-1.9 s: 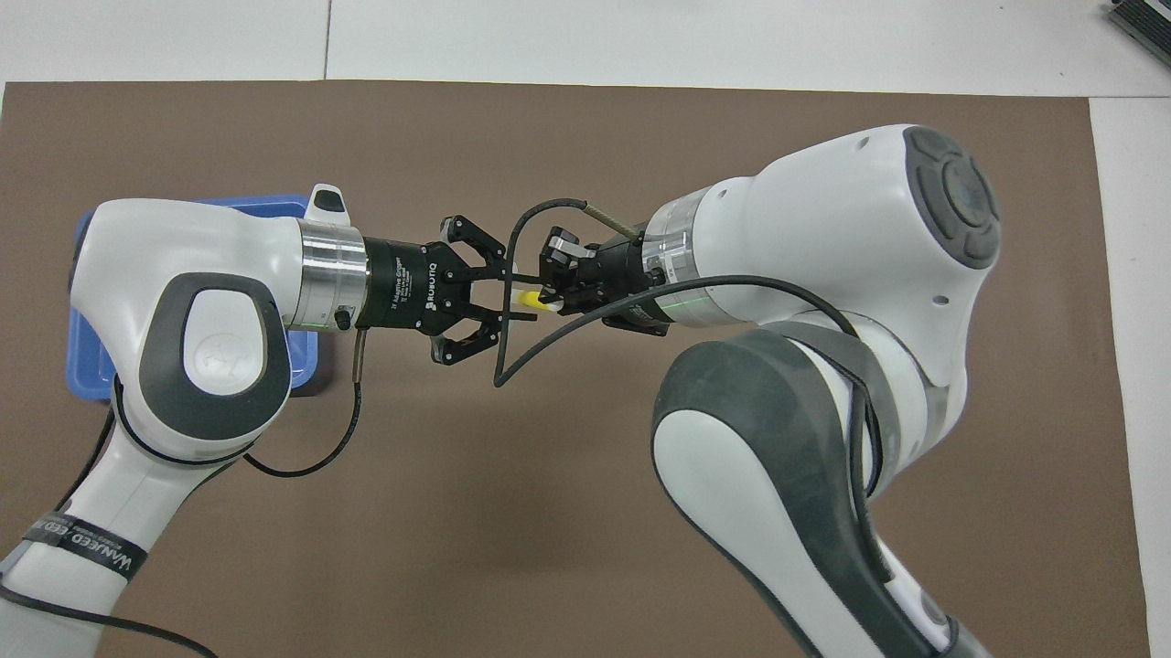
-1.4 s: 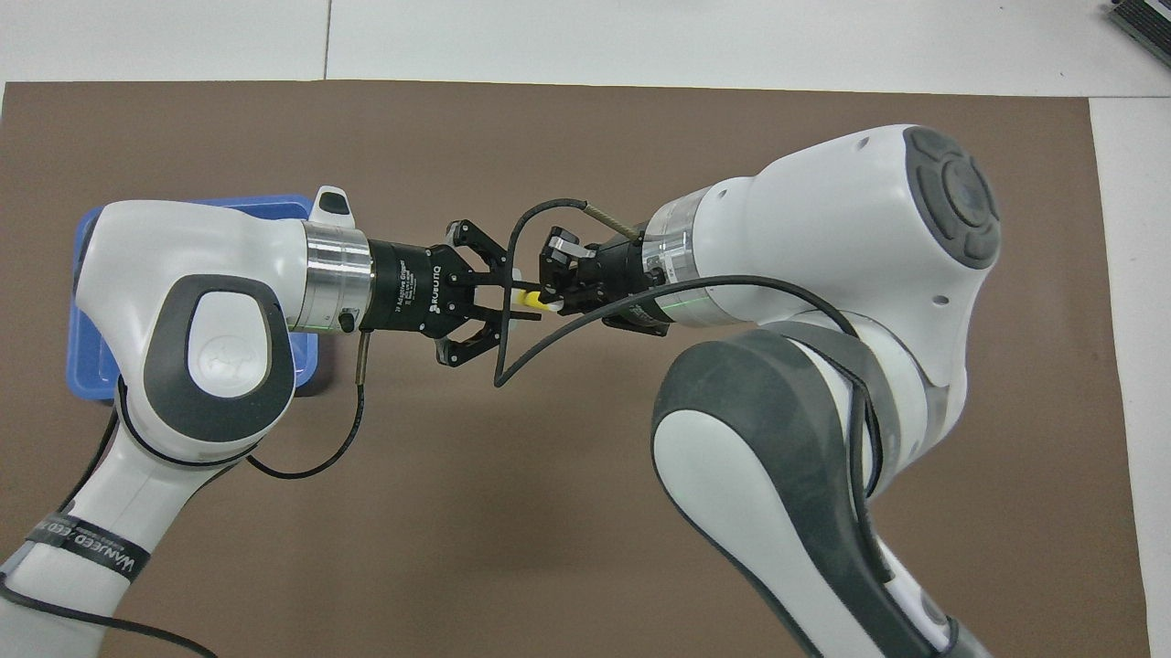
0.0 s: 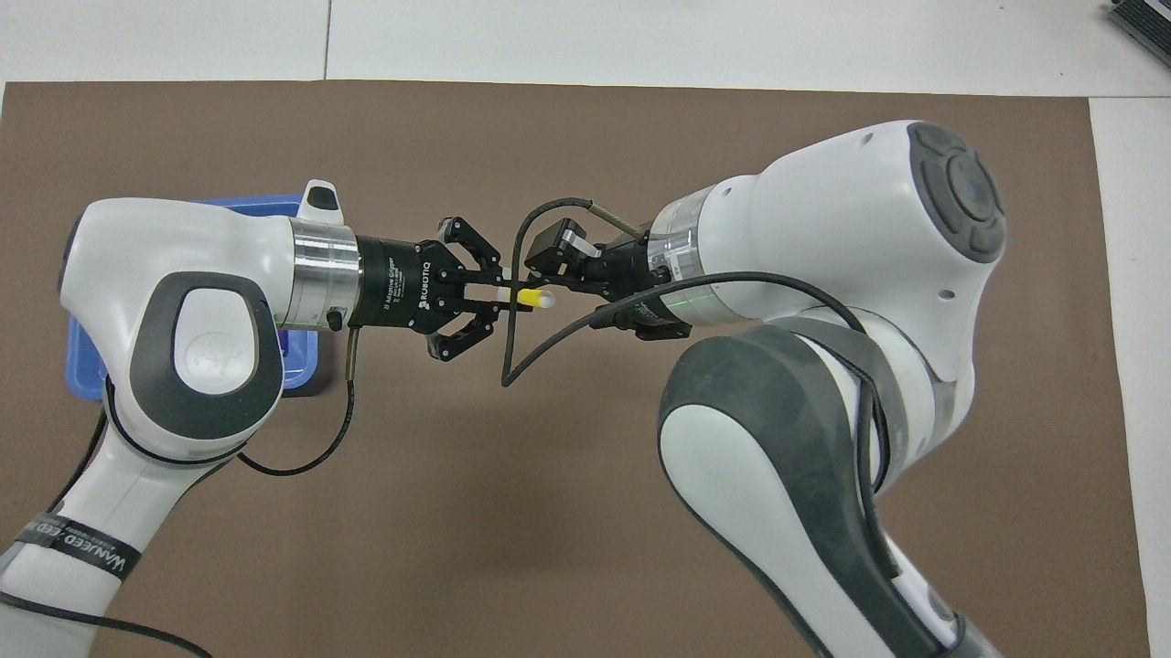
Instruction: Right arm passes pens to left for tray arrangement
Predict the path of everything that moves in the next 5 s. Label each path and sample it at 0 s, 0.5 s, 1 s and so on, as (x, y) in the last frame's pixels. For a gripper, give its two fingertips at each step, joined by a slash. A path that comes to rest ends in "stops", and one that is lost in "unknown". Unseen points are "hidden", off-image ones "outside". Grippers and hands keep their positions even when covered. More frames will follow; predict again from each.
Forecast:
yellow pen: (521, 296) (500, 311) (449, 349) (388, 372) (313, 353) (245, 307) (215, 285) (206, 284) (203, 288) stops
robot's left gripper: (526, 285)/(525, 301) (506, 300)/(502, 314) (458, 335)/(450, 345) (401, 365)/(390, 371) (330, 348)/(318, 351) (254, 299)/(241, 300) (218, 280)/(207, 281) (211, 274)/(200, 274) (208, 279)/(197, 279) (214, 285)/(203, 286) (216, 287)/(204, 288)
robot's right gripper: (591, 317)/(536, 282) (737, 298)/(659, 264) (882, 286)/(798, 282) (912, 284)/(830, 305) (891, 279)/(819, 306) (882, 296)/(824, 319) (887, 291)/(832, 314) (883, 295)/(840, 313) (879, 294)/(840, 310) (875, 293)/(843, 306) (880, 289)/(850, 302)

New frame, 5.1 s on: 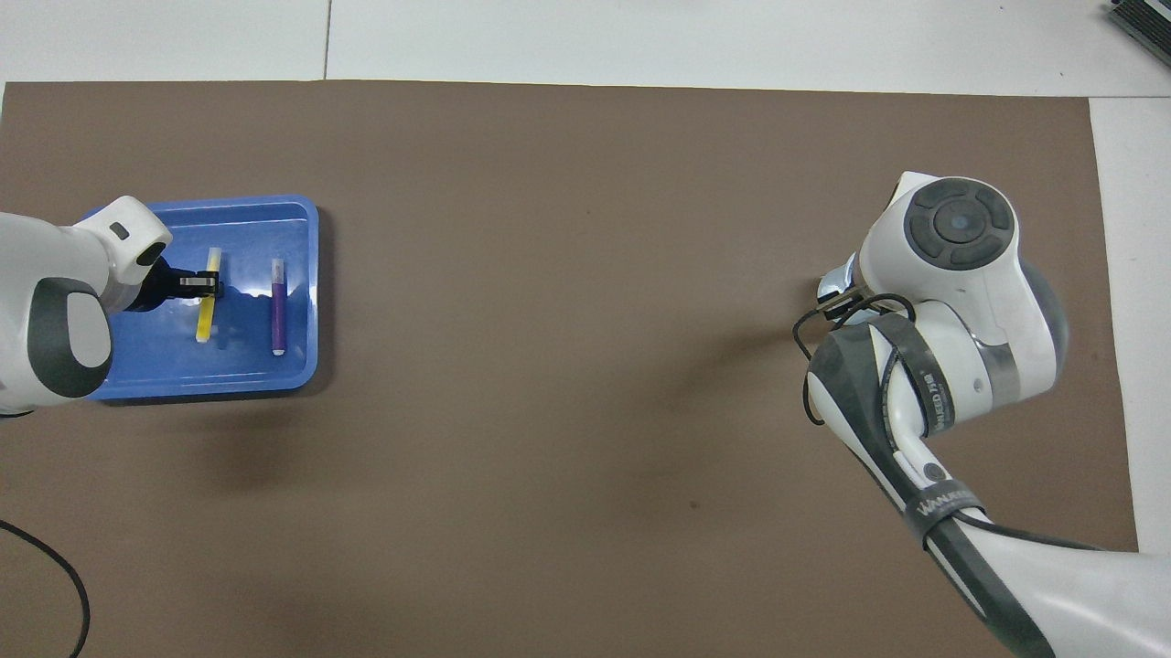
green pen: hidden hidden hidden hidden hidden hidden hidden (889, 286) (789, 289) (671, 278) (547, 284)
robot's left gripper: (216, 287)/(204, 288) (218, 289)/(206, 289) (225, 287)/(199, 288) (237, 286)/(176, 288) (222, 259)/(159, 260) (209, 230)/(142, 230) (227, 257)/(163, 267) (275, 273)/(221, 308) (319, 264)/(273, 318) (366, 252)/(336, 324) (402, 242)/(386, 317)
robot's right gripper: (881, 289)/(850, 302) (877, 287)/(848, 300) (874, 289)/(851, 299) (871, 288)/(857, 294) (873, 285)/(859, 291) (900, 283)/(885, 289) (956, 281)/(939, 286) (934, 287)/(916, 290) (824, 291)/(808, 287) (699, 282)/(686, 273) (563, 294)/(552, 280)

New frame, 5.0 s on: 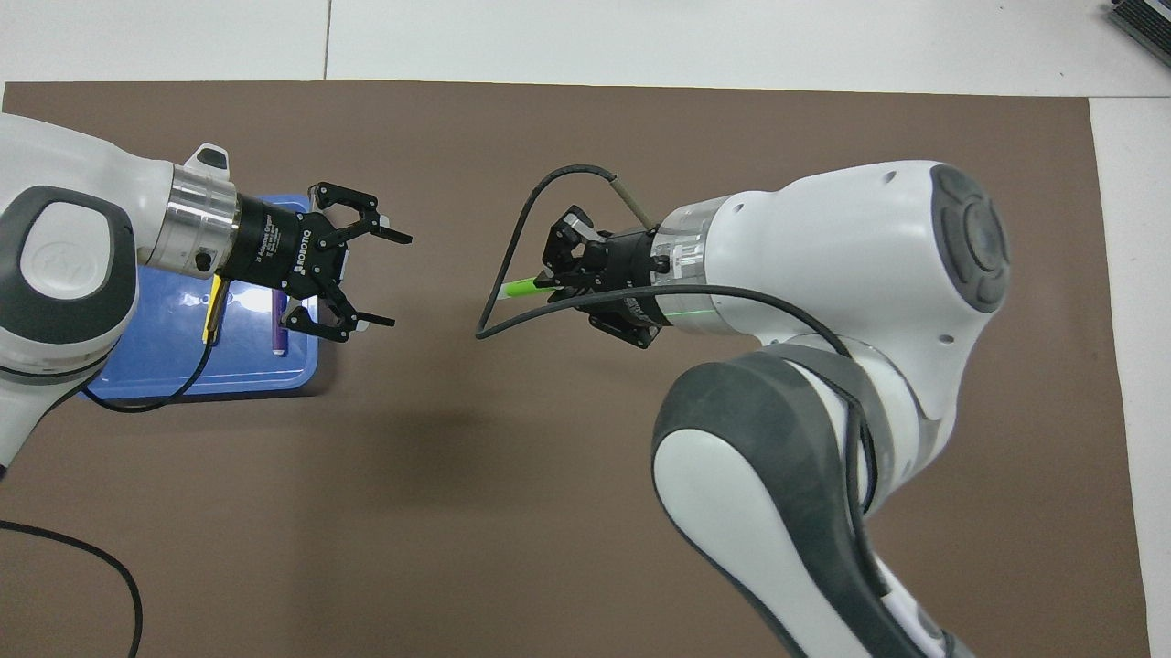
green pen: (534, 285) (499, 294) (498, 296) (498, 296) (498, 296) (498, 298) (487, 301) (447, 312) (392, 322) (330, 296) (240, 280)
robot's left gripper: (404, 240)/(389, 316) (433, 233)/(420, 313) (468, 245)/(454, 319) (488, 263)/(476, 324) (494, 284)/(488, 318) (495, 293)/(493, 307) (492, 294)/(489, 308) (456, 302)/(450, 315) (396, 311)/(386, 318) (345, 286)/(333, 289) (251, 270)/(239, 272)
robot's right gripper: (553, 295)/(543, 282) (516, 306)/(505, 293) (513, 308)/(502, 295) (513, 307)/(503, 294) (513, 308)/(503, 294) (513, 308)/(502, 295) (518, 313)/(497, 286) (609, 307)/(547, 246) (848, 289)/(770, 262) (1055, 301)/(963, 299) (1116, 332)/(1022, 327)

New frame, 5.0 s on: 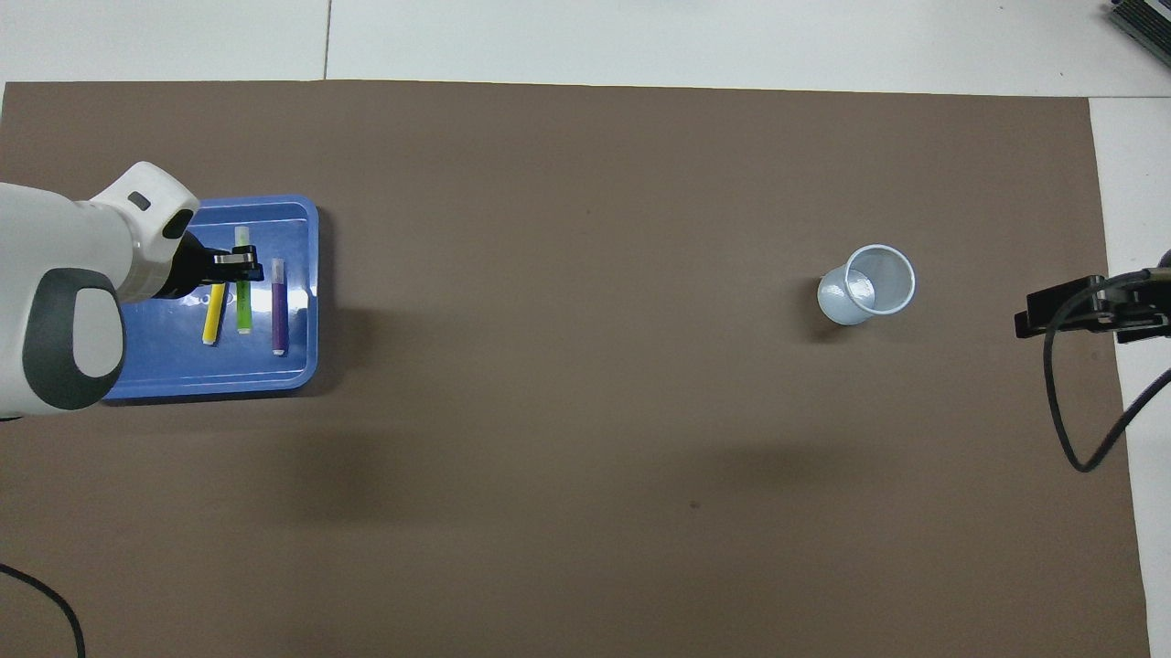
green pen: (243, 280) (176, 281) (150, 287) (138, 293) stops
robot's left gripper: (256, 270)/(244, 272) (185, 271)/(173, 273) (159, 278)/(147, 279) (145, 284)/(133, 286) (142, 288)/(131, 289) (142, 291)/(130, 292) (145, 290)/(127, 292) (148, 290)/(123, 292) (160, 285)/(115, 290) (174, 271)/(108, 277) (173, 251)/(99, 253)
robot's right gripper: (1118, 331)/(1023, 326) (1110, 325)/(1016, 326) (1107, 319)/(1012, 320) (1107, 323)/(1013, 324) (1106, 326)/(1012, 327) (1120, 327)/(1024, 329) (1117, 327)/(1021, 329) (1097, 327)/(1000, 333) (1106, 328)/(1008, 332) stops

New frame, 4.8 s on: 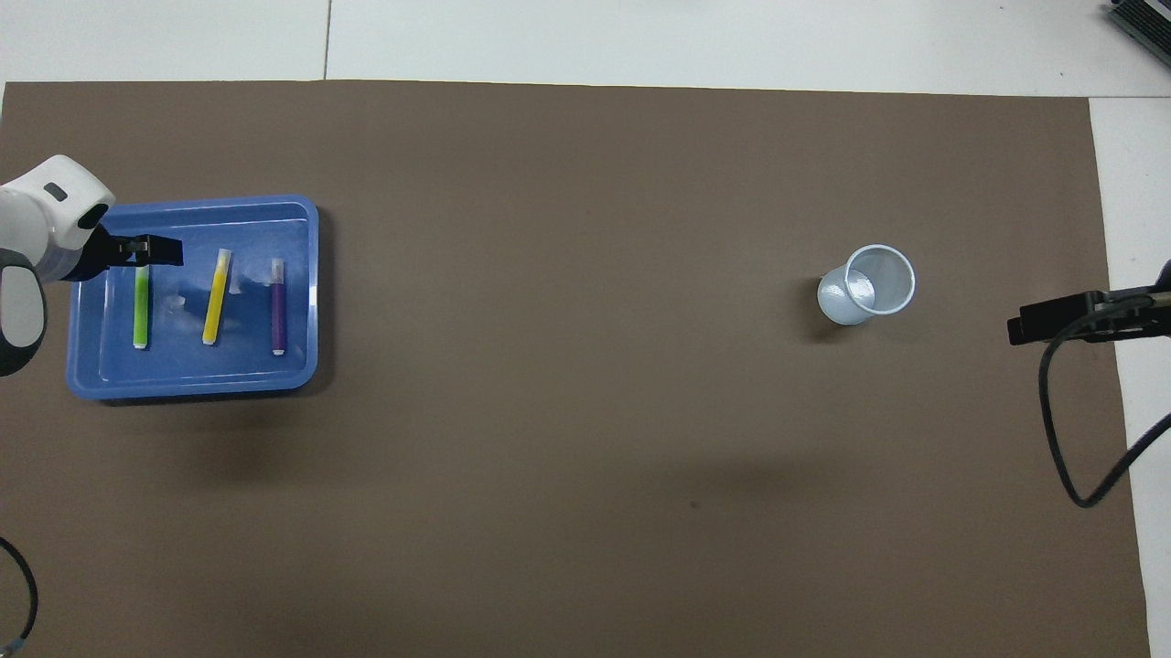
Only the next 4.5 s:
robot's left gripper: (173, 255)/(102, 259) (169, 250)/(89, 252) (163, 266)/(73, 266) (163, 268)/(70, 267) (160, 268)/(67, 267) (173, 273)/(81, 271) (159, 276)/(64, 274) (124, 326)/(15, 325) (119, 338)/(10, 337) (142, 331)/(46, 338)

